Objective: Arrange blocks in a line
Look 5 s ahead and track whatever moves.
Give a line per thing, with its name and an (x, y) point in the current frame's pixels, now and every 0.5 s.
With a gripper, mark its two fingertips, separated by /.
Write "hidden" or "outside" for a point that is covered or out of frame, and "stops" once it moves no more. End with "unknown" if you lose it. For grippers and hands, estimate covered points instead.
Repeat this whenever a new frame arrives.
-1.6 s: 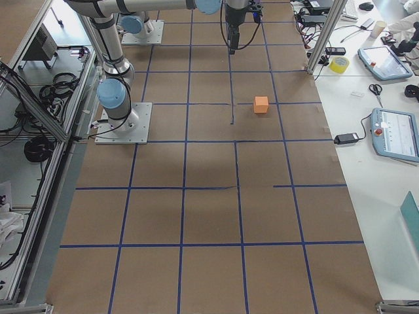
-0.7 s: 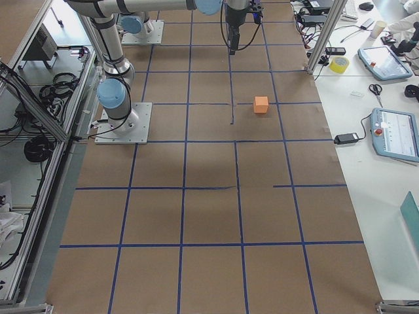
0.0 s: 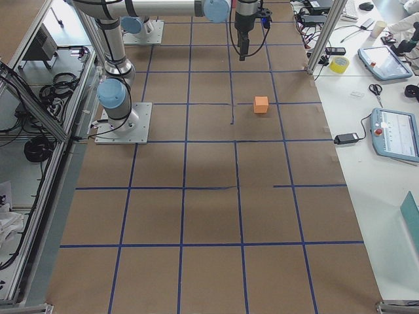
orange cube block: (261, 105) (261, 105) (261, 105) (262, 102) (263, 97) (262, 89) (255, 67) (250, 57) (248, 59) (246, 62) (245, 64)
robot's right gripper: (240, 48)/(242, 61) (258, 70)/(260, 83) (264, 87)/(266, 99) (263, 95)/(265, 108) (259, 100)/(260, 111) (262, 87)/(263, 94) (256, 61)/(256, 67) (246, 55)/(246, 61) (244, 58)/(244, 64) (244, 61)/(244, 66) (244, 62)/(244, 68)

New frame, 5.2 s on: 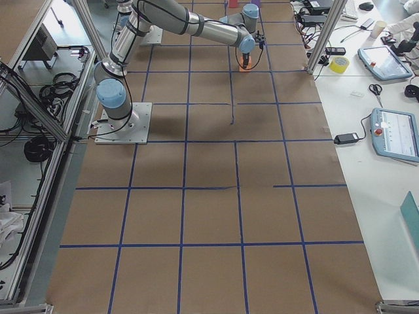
robot's left gripper: outside outside outside outside outside outside outside outside outside (238, 12)/(240, 21) (246, 38)/(249, 46)
robot's right gripper: (244, 62)/(244, 68) (248, 54)/(249, 64) (254, 52)/(255, 63) (243, 43)/(244, 56) (234, 36)/(234, 49) stops

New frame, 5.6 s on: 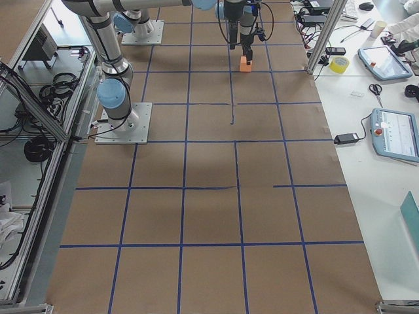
robot's left gripper: (244, 55)/(248, 64) (244, 59)/(247, 69) (245, 63)/(247, 69) (246, 55)/(247, 60) (244, 32)/(246, 38) (245, 11)/(247, 15) outside/(244, 1) outside outside outside outside/(245, 3)

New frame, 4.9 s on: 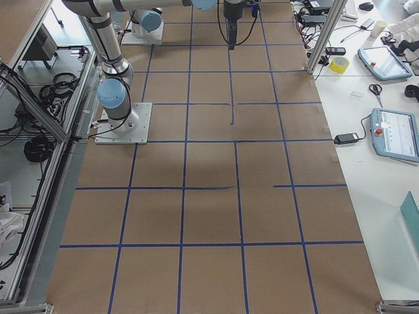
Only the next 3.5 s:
robot's left gripper: outside/(245, 3) (245, 1)/(246, 5) (245, 2)/(245, 6) outside/(244, 4) outside outside outside outside

